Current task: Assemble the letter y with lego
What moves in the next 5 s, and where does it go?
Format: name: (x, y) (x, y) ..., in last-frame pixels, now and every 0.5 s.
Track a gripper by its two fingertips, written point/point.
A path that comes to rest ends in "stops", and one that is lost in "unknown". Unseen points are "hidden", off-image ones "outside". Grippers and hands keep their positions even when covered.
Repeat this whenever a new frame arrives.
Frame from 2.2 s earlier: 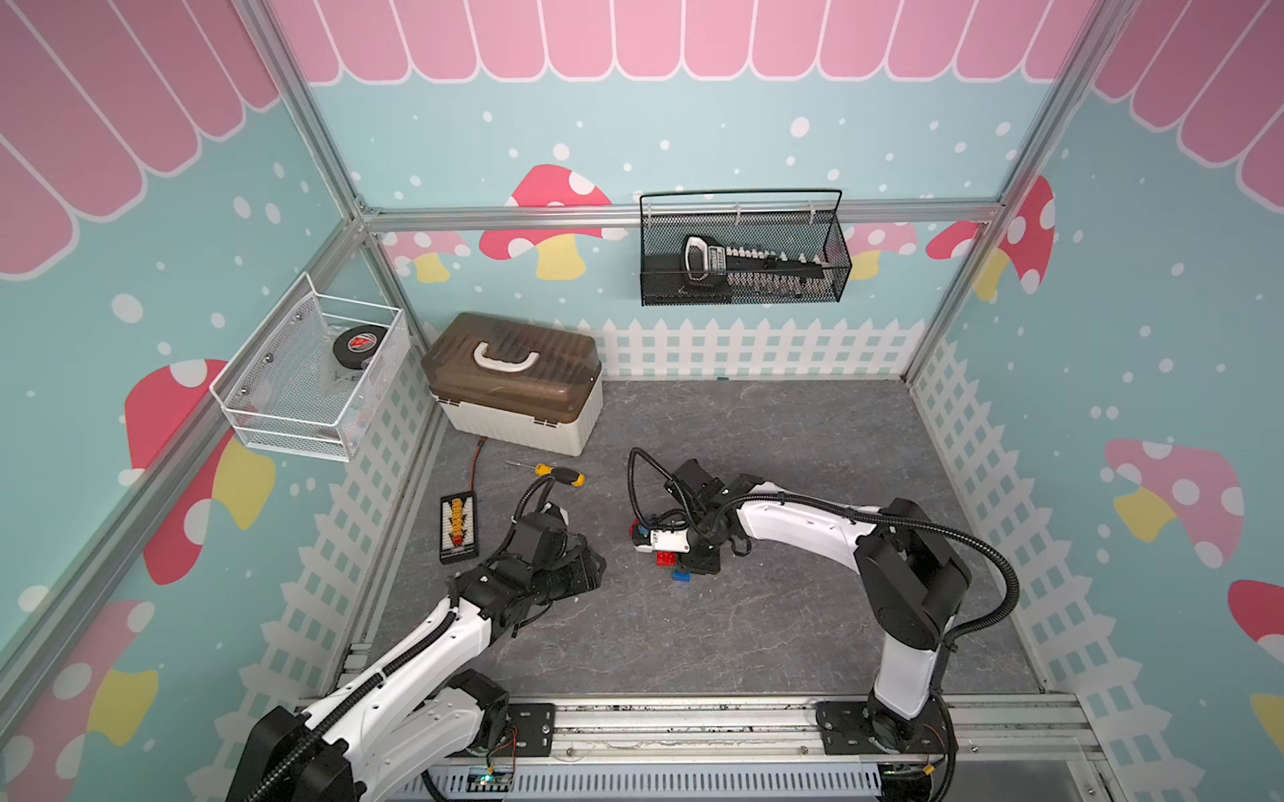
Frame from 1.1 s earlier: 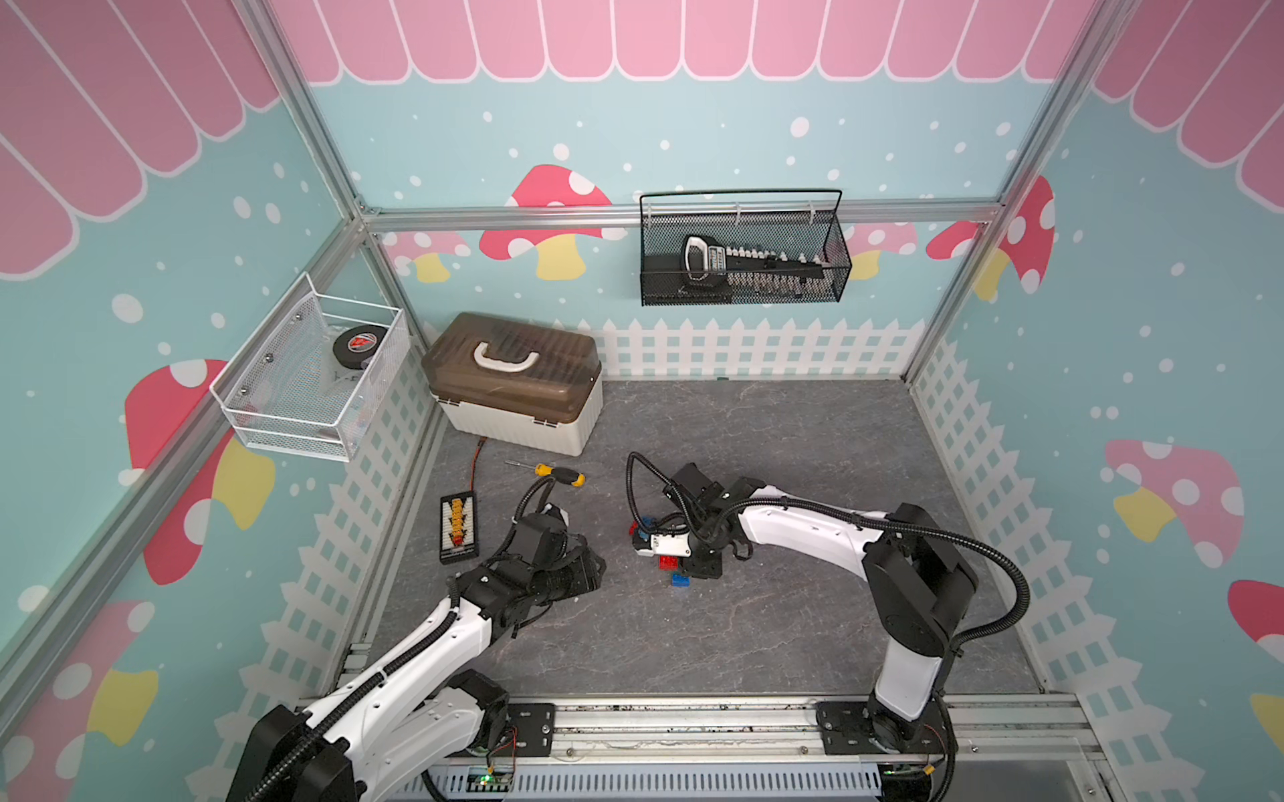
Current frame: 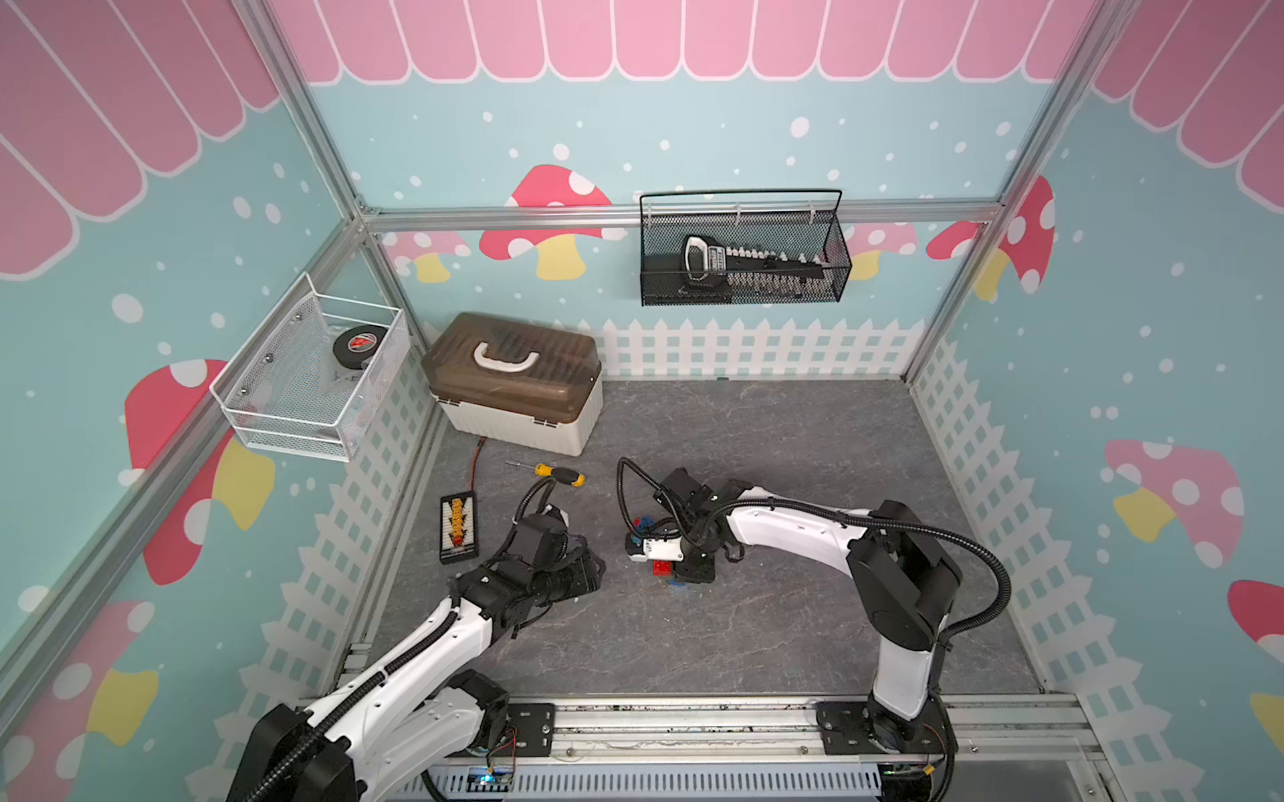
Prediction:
robot's right gripper: (680, 579)/(680, 563) (675, 576)/(675, 561) (677, 578)/(677, 562) (674, 575)/(675, 560) (674, 575)/(675, 560) (672, 578)/(673, 563) (670, 579)/(671, 564) (669, 579)/(671, 563) (672, 573)/(675, 557) (693, 564)/(699, 544) (691, 566)/(698, 546)

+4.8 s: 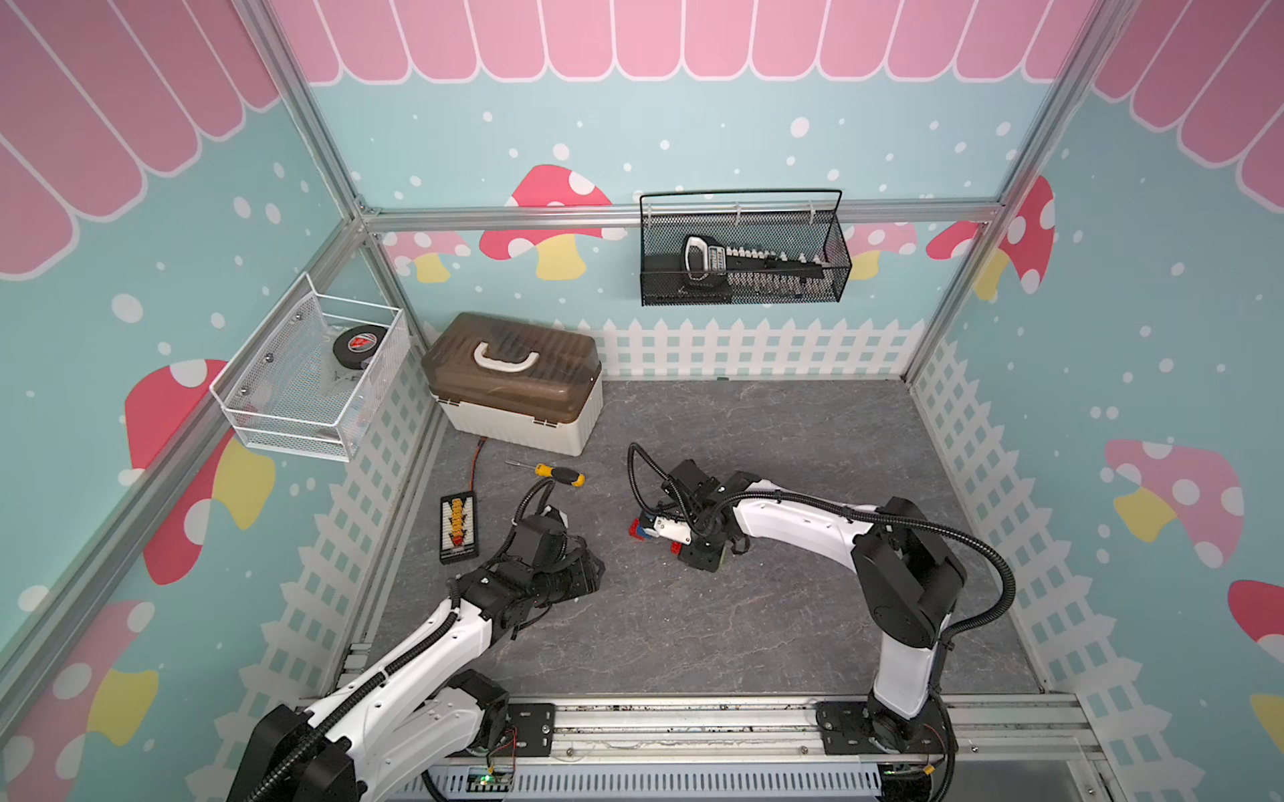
robot's left gripper: (576, 576)/(603, 568) (576, 576)/(603, 568) (576, 576)/(603, 568) (576, 577)/(603, 569) (584, 569)/(611, 560) (593, 538)/(619, 530) (604, 528)/(626, 521) (615, 534)/(636, 527) stops

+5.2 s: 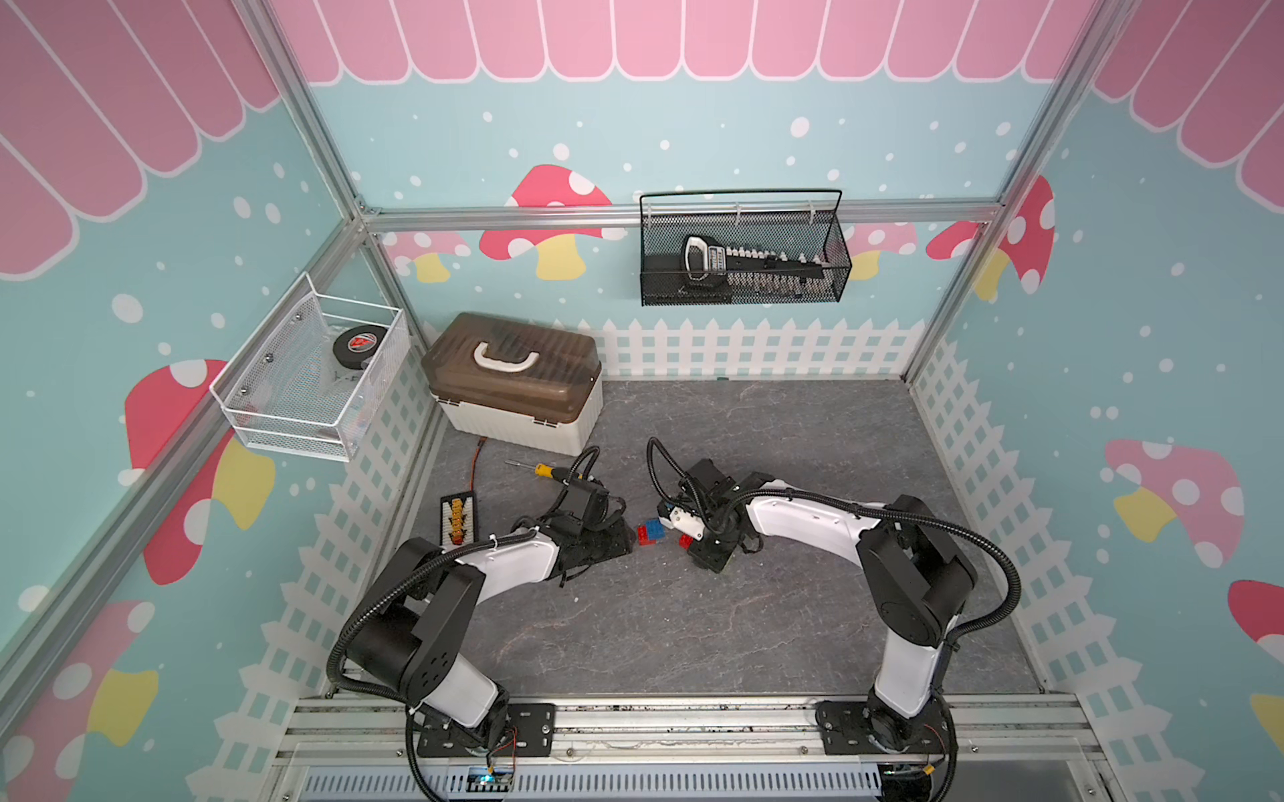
red, green and blue lego assembly: (700, 547) (685, 528) (671, 528) (670, 528) (675, 523) (667, 521) (663, 522) (659, 526) stops
robot's right gripper: (699, 563)/(707, 551) (681, 535)/(688, 523) (669, 542)/(676, 530) (673, 537)/(680, 524) (670, 533)/(676, 519) (663, 533)/(669, 520) (658, 533)/(663, 520) stops

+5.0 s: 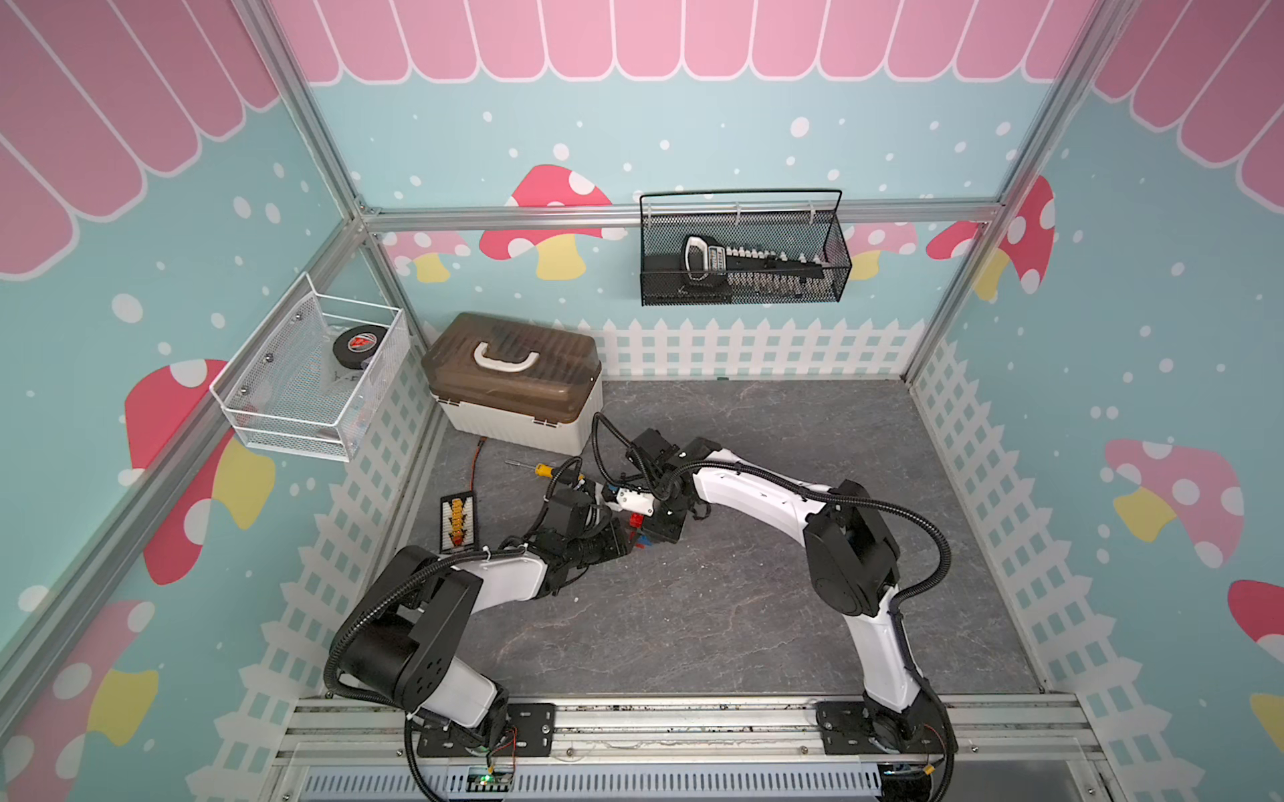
red, green and blue lego assembly: (652, 527) (650, 527) (649, 527) (649, 527) (648, 527) (647, 526) (646, 525) (646, 521) (653, 524) (657, 547) (652, 560)
small red and blue lego piece: (638, 537) (638, 537) (637, 537) (636, 537) (636, 537) (635, 536) (634, 535) (632, 533) (633, 537) (628, 561) (622, 573)
robot's left gripper: (620, 539)/(639, 533) (606, 549)/(628, 541) (600, 550)/(621, 541) (602, 537)/(623, 529) (609, 533)/(624, 526) (612, 532)/(624, 527) (611, 533)/(624, 527) (592, 539)/(612, 530) (584, 543)/(605, 533) stops
robot's right gripper: (654, 539)/(658, 525) (653, 539)/(657, 525) (652, 539)/(657, 525) (652, 539)/(656, 525) (649, 538)/(654, 524) (648, 537)/(653, 524) (647, 537)/(653, 524) (648, 535)/(653, 522) (649, 533)/(656, 521) (649, 568)/(654, 558) (642, 574)/(646, 566)

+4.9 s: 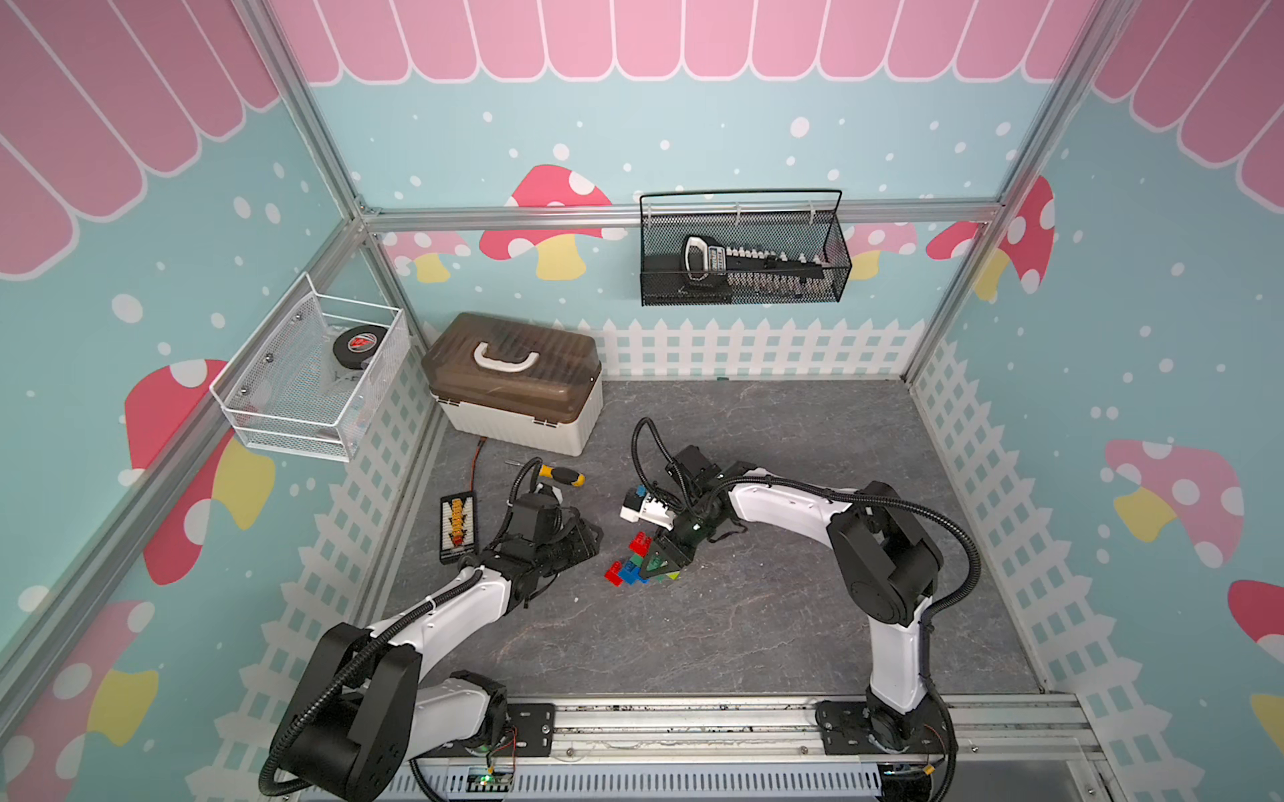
small red and blue lego piece: (622, 573) (624, 573) (626, 573) (628, 567) (633, 557) (635, 556) (636, 553) (640, 567) (650, 585) stops
robot's left gripper: (580, 543)/(602, 533) (580, 545)/(601, 534) (578, 546)/(599, 536) (579, 548)/(600, 537) (582, 551)/(603, 540) (588, 538)/(609, 528) (602, 536)/(616, 531) (614, 555)/(628, 551) (628, 581)/(642, 579) (606, 565)/(631, 562) (518, 491)/(569, 474)
robot's right gripper: (642, 574)/(646, 565) (645, 574)/(650, 567) (645, 573)/(651, 564) (651, 562)/(658, 553) (654, 549)/(663, 540) (655, 533)/(666, 523) (684, 524)/(698, 510) (712, 531)/(729, 516) (715, 529)/(733, 514) (716, 527)/(745, 505) (773, 490)/(826, 478)

